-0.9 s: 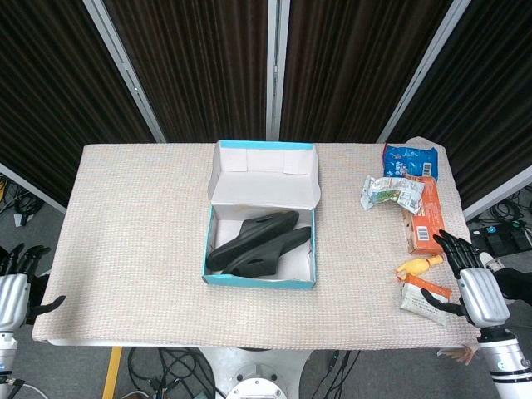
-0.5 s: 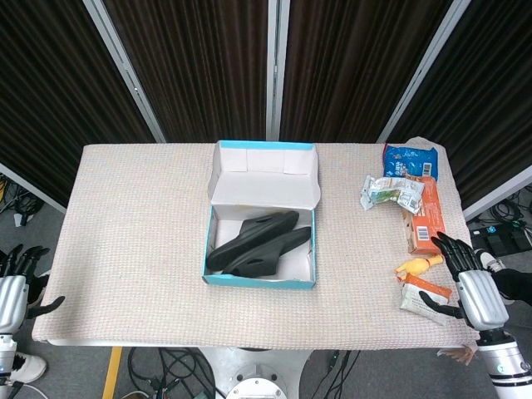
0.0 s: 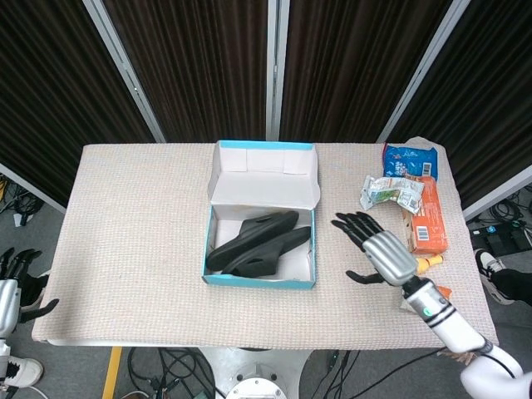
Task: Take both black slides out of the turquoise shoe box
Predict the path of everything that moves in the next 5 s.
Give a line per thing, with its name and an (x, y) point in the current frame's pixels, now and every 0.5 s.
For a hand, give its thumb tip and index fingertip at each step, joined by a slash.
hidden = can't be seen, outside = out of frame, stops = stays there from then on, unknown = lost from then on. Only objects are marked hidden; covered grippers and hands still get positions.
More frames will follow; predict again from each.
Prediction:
black slide sandal: (265, 253) (265, 253) (260, 249) (270, 233) (340, 210) (359, 226) (362, 236) stops
left robot hand: (58, 300)/(42, 252) (58, 299)/(42, 251) (60, 300)/(43, 252) (63, 297)/(47, 248) (68, 293)/(53, 244) (69, 292)/(55, 244) (76, 281)/(66, 231) (141, 247)/(146, 202) (212, 251)/(238, 208) (218, 252)/(246, 217) (227, 255)/(250, 223)
right robot hand: (347, 273)/(332, 221) (285, 259)/(258, 214) (267, 248)/(246, 217) (268, 232)/(253, 209) (345, 215)/(328, 186) (373, 223)/(357, 188) (391, 232)/(381, 181) (420, 234)/(427, 174) (428, 239)/(438, 178) stops

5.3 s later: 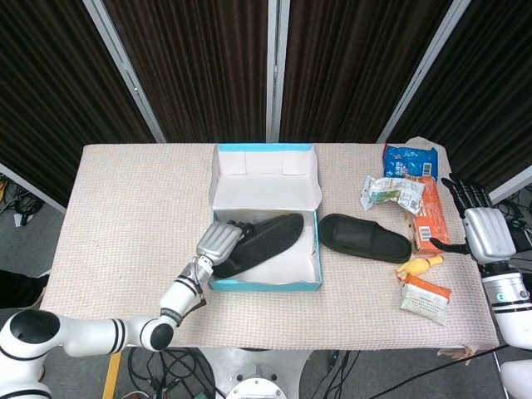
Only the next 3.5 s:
black slide sandal: (258, 245) (261, 247) (262, 244) (249, 227) (205, 213) (145, 219) (152, 230) (168, 248)
left robot hand: (233, 257)/(253, 227) (236, 259)/(255, 228) (242, 258)/(254, 235) (238, 242)/(239, 221) (188, 233)/(190, 213) (128, 240)/(130, 222) (147, 247)/(142, 229) (153, 264)/(153, 221)
right robot hand: (431, 239)/(441, 179) (434, 235)/(450, 174) (436, 233)/(456, 172) (436, 232)/(456, 171) (434, 231)/(453, 170) (434, 232)/(453, 171) (437, 234)/(457, 174) (438, 248)/(455, 188)

